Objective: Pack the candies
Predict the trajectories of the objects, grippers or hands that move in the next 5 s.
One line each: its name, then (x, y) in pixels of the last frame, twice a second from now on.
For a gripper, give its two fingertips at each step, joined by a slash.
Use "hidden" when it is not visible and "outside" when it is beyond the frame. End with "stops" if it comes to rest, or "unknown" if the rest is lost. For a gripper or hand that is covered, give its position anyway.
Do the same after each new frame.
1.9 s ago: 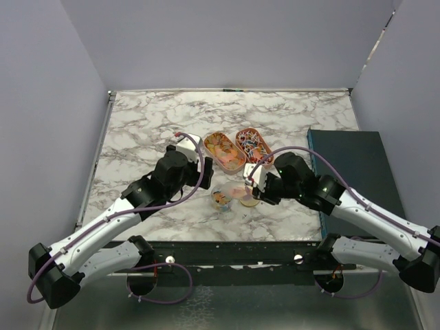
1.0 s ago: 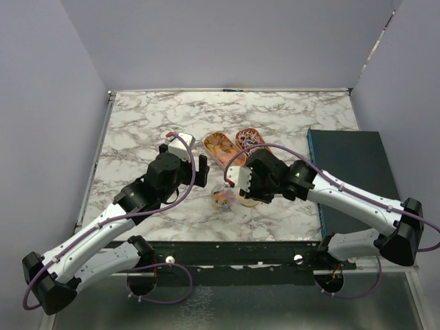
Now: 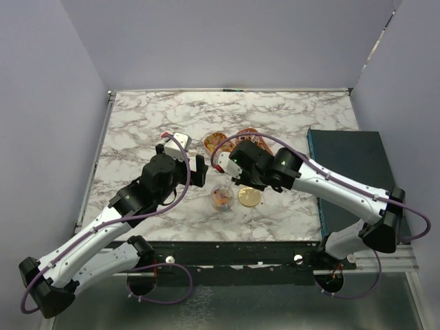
clear plastic scoop: (240, 175) (238, 166) (237, 159) (235, 157) (233, 156) (233, 155) (235, 155) (233, 157) (230, 157) stops
robot's right gripper: (254, 181)/(256, 176) (248, 162)/(252, 158) (246, 165)/(249, 161) (243, 164)/(247, 161) (240, 162)/(243, 159) (240, 162)/(243, 159) (242, 163)/(246, 160) (241, 165)/(244, 162) (235, 163)/(239, 160) stops

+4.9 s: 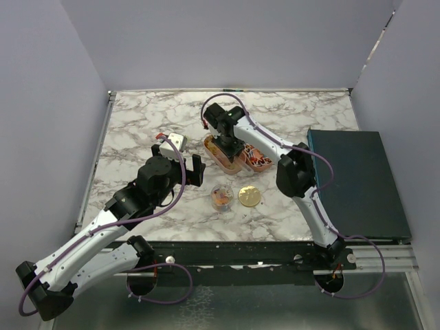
clear plastic scoop: (230, 155) (229, 154) (231, 153) (239, 157) (242, 172) (241, 184) (242, 185) (242, 184) (242, 187) (239, 193) (237, 191)
robot's left gripper: (179, 157)/(204, 164) (179, 157)/(205, 164) (178, 156)/(204, 163) (176, 156)/(202, 162) (182, 158)/(207, 166) (195, 163)/(218, 173) (199, 165)/(221, 176) (201, 165)/(222, 176) (199, 164)/(221, 175) (190, 159)/(214, 168) (188, 159)/(212, 167)
robot's right gripper: (232, 162)/(235, 159) (233, 163)/(236, 161) (234, 162)/(237, 159) (242, 162)/(245, 159) (253, 181)/(255, 176) (248, 193)/(249, 188) (252, 189)/(253, 184) (253, 187)/(254, 181) (250, 191)/(250, 185) stops

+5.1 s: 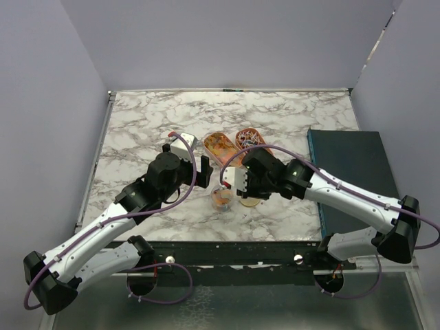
clear plastic scoop: (236, 190) (248, 177) (260, 165) (271, 156) (283, 155) (292, 155) stops
robot's right gripper: (251, 193)/(251, 188) (253, 188)/(254, 183) (258, 172)/(261, 167) (277, 156)/(282, 154) (286, 159)/(291, 158) (289, 163)/(294, 163) (291, 163)/(296, 164) (289, 164)/(297, 165) (287, 154)/(304, 157) (270, 160)/(290, 161) (251, 180)/(273, 176)

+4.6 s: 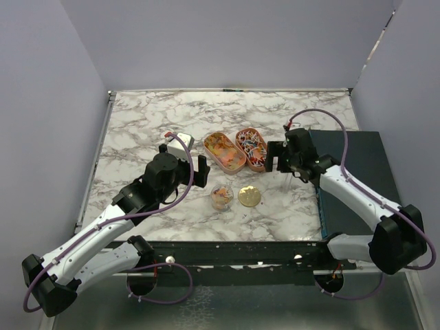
round gold lid: (250, 196) (250, 196) (250, 196) (250, 196) (250, 196) (250, 196) (249, 196) (251, 192) (241, 188) (227, 191) (223, 194)
robot's left gripper: (184, 159)/(209, 167) (184, 159)/(209, 167) (184, 159)/(209, 167) (184, 159)/(209, 167) (184, 159)/(209, 167) (184, 159)/(209, 167) (184, 159)/(209, 167) (184, 159)/(208, 166) (180, 157)/(206, 164) (172, 154)/(199, 160) (172, 154)/(198, 159)
robot's right gripper: (265, 164)/(286, 164) (249, 183)/(271, 179) (238, 192)/(259, 186) (237, 198)/(258, 190) (240, 199)/(259, 192) (239, 199)/(258, 191) (239, 199)/(257, 192) (243, 195)/(261, 188) (234, 188)/(251, 178) (219, 198)/(234, 186) (215, 199)/(230, 187)

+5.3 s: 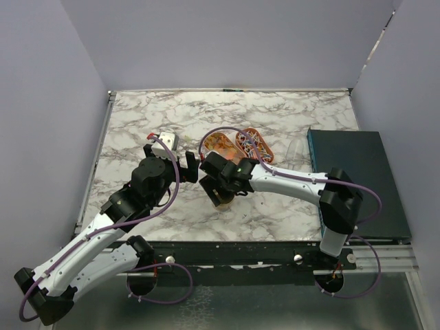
robot's left gripper: (172, 154)/(198, 159) (172, 154)/(198, 159) (172, 154)/(198, 159) (171, 155)/(198, 160) (171, 155)/(198, 160) (171, 155)/(198, 160) (172, 155)/(198, 160) (172, 155)/(198, 160) (179, 164)/(203, 166) (196, 188)/(217, 187) (212, 197)/(230, 194)
robot's right gripper: (216, 200)/(231, 188) (215, 200)/(230, 188) (214, 201)/(230, 189) (213, 203)/(232, 189) (212, 199)/(232, 185) (215, 195)/(228, 187) (217, 199)/(228, 192) (214, 192)/(226, 185) (226, 190)/(236, 183) (241, 195)/(252, 188) (250, 197)/(261, 190)

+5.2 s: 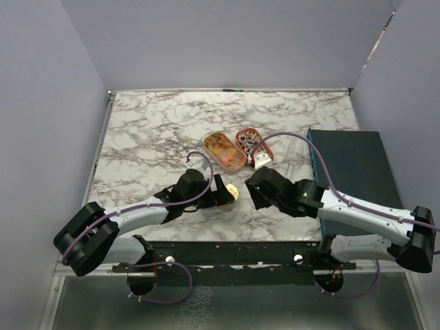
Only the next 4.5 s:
round gold lid: (228, 193) (243, 189) (242, 190) stops
clear candy jar: (227, 197) (239, 193) stops
robot's left gripper: (216, 201)/(234, 198) (233, 201)/(250, 202) (223, 200)/(242, 206) (219, 201)/(240, 213) stops
robot's right gripper: (252, 197)/(264, 191) (255, 197)/(267, 191) (255, 195)/(268, 189) (254, 189)/(266, 184) (246, 183)/(246, 183) (235, 182)/(235, 182) (233, 185)/(233, 185) (232, 183)/(232, 183) (233, 187)/(233, 187) (232, 181)/(232, 181)

